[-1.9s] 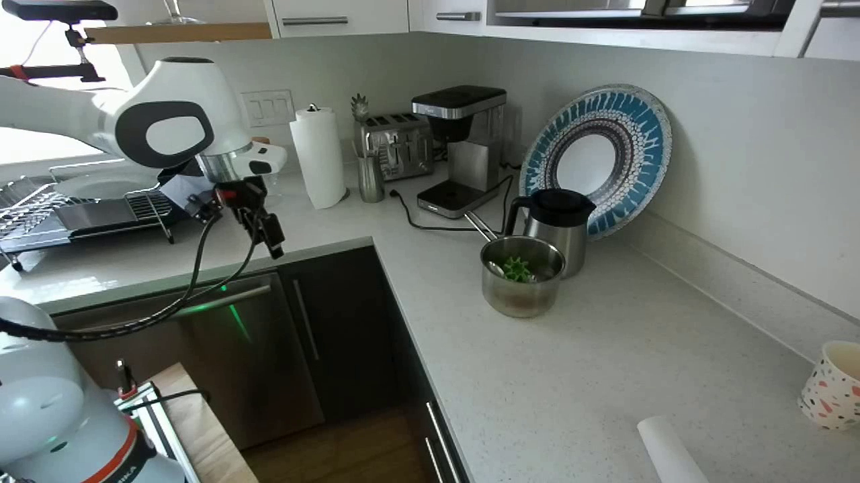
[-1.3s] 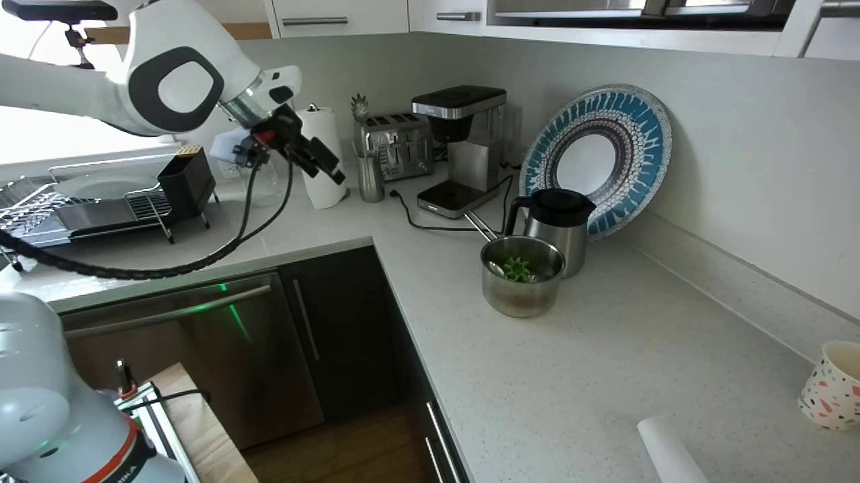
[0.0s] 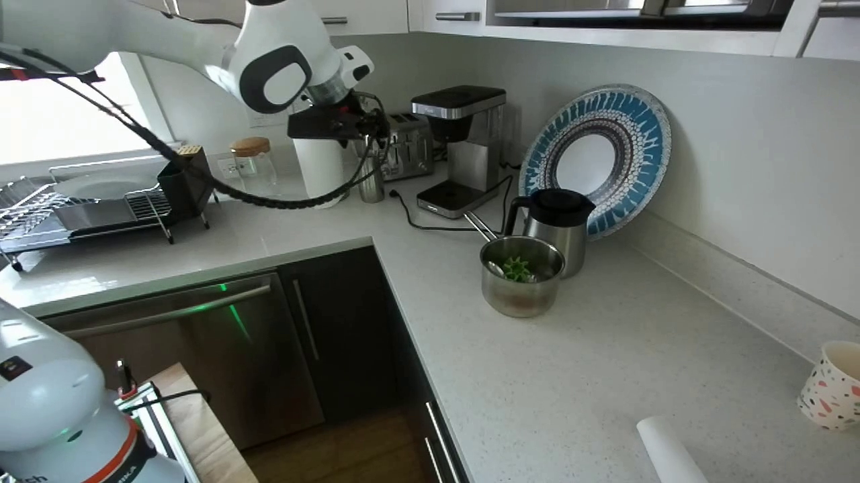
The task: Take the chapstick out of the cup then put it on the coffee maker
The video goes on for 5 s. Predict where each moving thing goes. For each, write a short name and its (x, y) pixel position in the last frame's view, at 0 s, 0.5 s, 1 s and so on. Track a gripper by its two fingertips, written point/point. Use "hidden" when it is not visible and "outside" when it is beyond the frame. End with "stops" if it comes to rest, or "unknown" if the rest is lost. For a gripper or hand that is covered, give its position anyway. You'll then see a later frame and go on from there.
wooden chopstick: (368, 160) (368, 160) (368, 160) (368, 160) (368, 160) (368, 160) (368, 160) (368, 160) (365, 160) (360, 152) (355, 141)
gripper: (382, 146)/(348, 146) (399, 160)/(366, 164) (399, 163)/(368, 167) (396, 153)/(368, 160) (394, 134)/(368, 144) (394, 136)/(372, 143) (381, 144)/(374, 145) (377, 146)/(376, 146) (367, 140)/(366, 140) (356, 122)/(355, 123) (351, 108)/(349, 108)

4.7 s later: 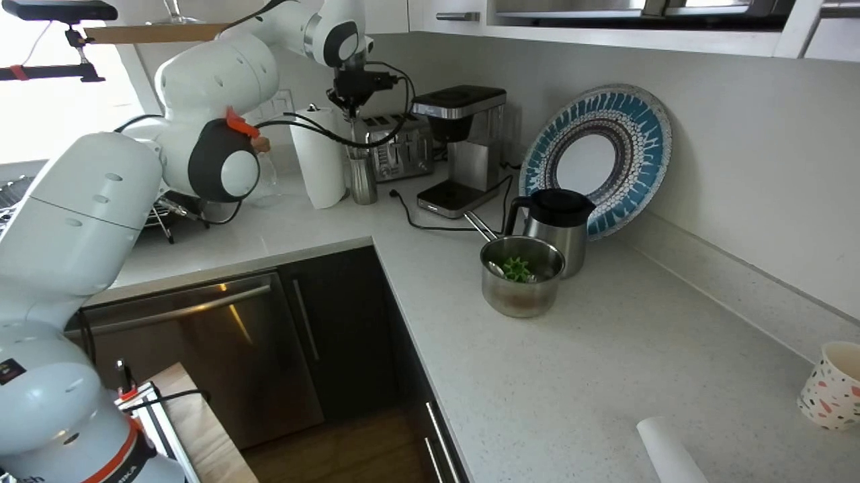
wooden chopstick: (359, 148) (353, 138) (349, 128) (358, 119) (375, 122) (386, 136) (373, 139) (355, 137) (354, 147) (362, 127) (387, 94)
gripper: (355, 117)/(353, 117) (346, 105)/(345, 105) (336, 97)/(334, 97) (345, 88)/(343, 89) (360, 89)/(358, 89) (374, 102)/(373, 103) (360, 109)/(359, 110) (342, 97)/(341, 99) (341, 113)/(340, 114) (344, 100)/(343, 102) (359, 77)/(358, 79)

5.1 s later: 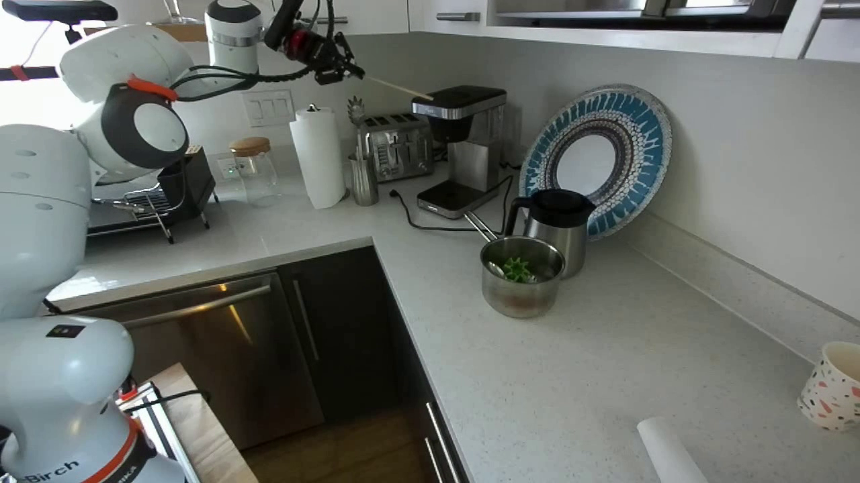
wooden chopstick: (395, 85) (411, 68) (420, 54) (427, 39) (430, 36) (443, 55) (452, 74) (455, 86) stops
gripper: (364, 70)/(363, 72) (376, 57)/(376, 59) (379, 47)/(379, 49) (392, 38)/(393, 40) (397, 39)/(397, 41) (410, 51)/(410, 53) (420, 71)/(419, 73) (428, 84)/(427, 86) (431, 76)/(428, 93) (408, 65)/(403, 97) (375, 92)/(368, 120)

